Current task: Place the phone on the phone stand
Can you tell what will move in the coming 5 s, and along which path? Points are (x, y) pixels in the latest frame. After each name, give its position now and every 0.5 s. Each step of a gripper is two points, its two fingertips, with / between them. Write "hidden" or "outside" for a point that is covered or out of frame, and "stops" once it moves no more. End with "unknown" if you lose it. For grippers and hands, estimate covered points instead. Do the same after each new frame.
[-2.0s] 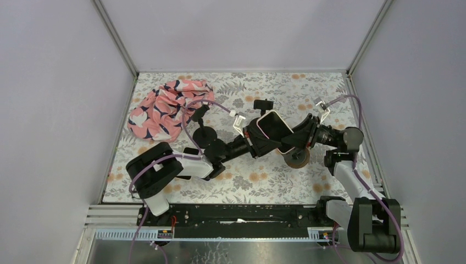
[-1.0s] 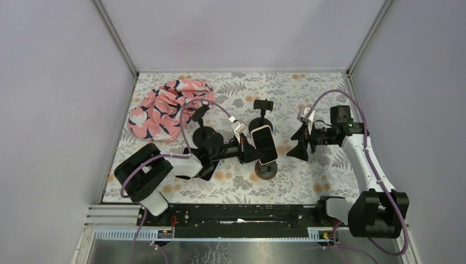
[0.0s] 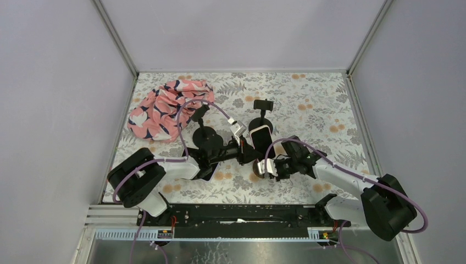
phone with cream case: (263, 144) (264, 144) (265, 143) (265, 142) (264, 143) (263, 145) (262, 149) (262, 149) (262, 149) (267, 147) (298, 127)
phone stand with brown round base: (263, 163) (263, 163) (263, 162) (264, 161) (263, 162) (263, 162) (261, 163) (261, 163) (261, 163) (266, 162) (295, 142)
robot's left gripper: (261, 151)/(262, 152) (261, 151)/(261, 151) (262, 150)/(262, 151) (262, 148)/(262, 149) (260, 147)/(262, 149) (258, 147)/(261, 152) (253, 147)/(259, 155) (246, 147)/(255, 160) (236, 147)/(245, 162) (231, 148)/(241, 162) (228, 147)/(238, 162)
robot's right gripper: (268, 176)/(268, 175) (267, 177)/(267, 176) (278, 174)/(277, 168) (275, 155)/(279, 139) (265, 153)/(266, 143) (266, 153)/(267, 147) (266, 157)/(267, 146) (265, 159)/(265, 145) (262, 155)/(262, 150) (265, 154)/(265, 152) (298, 130)/(299, 128)

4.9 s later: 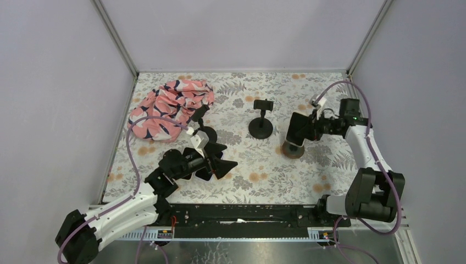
phone with cream case: (297, 129) (304, 106) (311, 83) stops
phone stand with brown round base: (294, 144) (300, 121) (305, 98) stops
robot's left gripper: (228, 147)/(238, 162) (226, 146)/(236, 162) (226, 147)/(236, 162) (226, 147)/(236, 163) (225, 147)/(235, 163) (224, 147)/(234, 162) (223, 144)/(231, 157) (227, 137)/(237, 144) (249, 112)/(268, 115) (250, 99)/(260, 100) (254, 101)/(256, 101)
robot's right gripper: (295, 134)/(296, 132) (309, 93)/(310, 92) (308, 86)/(310, 85) (307, 86)/(311, 85) (306, 86)/(315, 84) (311, 91)/(325, 89) (309, 106)/(324, 98) (293, 119)/(303, 109) (293, 125)/(305, 116) stops

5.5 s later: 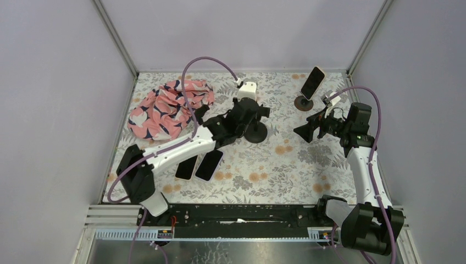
black clamp phone stand: (256, 126) (253, 149) (256, 153) (256, 157) (255, 158) (255, 157) (252, 146) (250, 139) stops
robot's left gripper: (251, 108)/(252, 108) (247, 124)/(248, 123) (251, 135)/(254, 135) (239, 139)/(257, 139) (224, 140)/(244, 146) (226, 141)/(245, 147) (224, 140)/(244, 146) (221, 139)/(241, 145) (218, 143)/(237, 149) (208, 154)/(228, 157) (198, 153)/(218, 154)
robot's right gripper: (294, 129)/(307, 119) (294, 129)/(307, 119) (291, 136)/(300, 123) (272, 162)/(274, 144) (253, 158)/(254, 141) (250, 151)/(250, 147) (242, 132)/(242, 128) (247, 139)/(246, 130) (259, 135)/(261, 119) (274, 144)/(281, 128) (280, 148)/(291, 135)

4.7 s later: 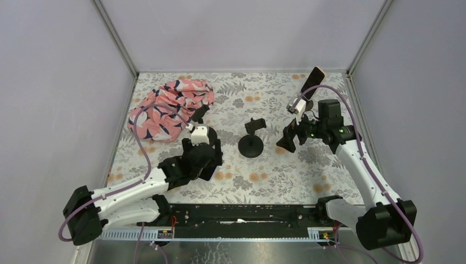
phone with lavender case: (209, 164) (209, 164) (209, 164) (209, 164) (209, 164) (209, 164) (214, 163) (224, 160) (237, 161) (250, 159) (256, 156)
robot's left gripper: (201, 151)/(221, 152) (200, 157)/(219, 159) (203, 159)/(221, 162) (203, 159)/(221, 162) (202, 158)/(221, 161) (203, 162)/(220, 165) (205, 162)/(220, 164) (219, 156)/(234, 157) (232, 163)/(244, 161) (246, 162)/(259, 157) (250, 161)/(261, 154)
robot's right gripper: (277, 143)/(287, 128) (282, 150)/(294, 136) (284, 150)/(296, 136) (284, 150)/(296, 136) (284, 150)/(296, 135) (284, 150)/(296, 135) (283, 150)/(295, 136) (278, 154)/(286, 140) (268, 165)/(272, 152) (259, 173)/(263, 164) (258, 170)/(259, 169)

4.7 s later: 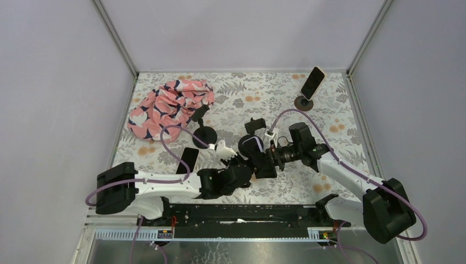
phone with lavender case: (256, 156) (255, 157) (260, 155) (265, 157) (263, 141) (260, 124) (258, 111) (256, 115) (256, 113) (250, 111) (237, 110)
robot's left gripper: (251, 161)/(263, 154) (248, 161)/(259, 156) (237, 162)/(251, 165) (245, 144)/(252, 153) (262, 148)/(262, 150) (261, 136)/(261, 137) (256, 100)/(256, 101) (253, 101)/(253, 101) (249, 97)/(249, 98) (254, 98)/(254, 99) (234, 99)/(234, 100)
robot's right gripper: (256, 176)/(260, 168) (259, 170)/(259, 169) (265, 168)/(265, 167) (269, 169)/(269, 167) (268, 167)/(268, 166) (271, 171)/(266, 154) (278, 140)/(282, 124) (274, 125)/(282, 113) (269, 129)/(277, 116) (274, 132)/(281, 117) (269, 130)/(276, 118)

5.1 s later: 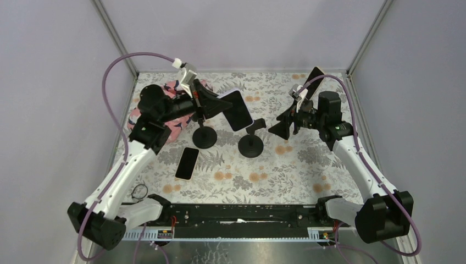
phone with lavender case: (236, 110) (228, 138) (226, 150) (225, 151) (225, 154) (225, 156) (228, 166) (233, 173) stops
robot's left gripper: (232, 101)/(232, 102) (225, 129)/(225, 130) (223, 141)/(224, 141) (222, 142)/(223, 142) (222, 141)/(223, 142) (222, 142)/(223, 142) (225, 159)/(225, 159) (233, 167)/(233, 167) (235, 164)/(237, 164) (216, 154)/(225, 153) (231, 130)/(241, 131)
robot's right gripper: (269, 129)/(277, 118) (269, 128)/(278, 117) (260, 128)/(266, 120) (257, 131)/(260, 122) (258, 135)/(260, 126) (264, 134)/(268, 123) (271, 133)/(279, 122) (271, 133)/(279, 122) (271, 133)/(278, 122) (271, 135)/(278, 123) (261, 130)/(274, 117)

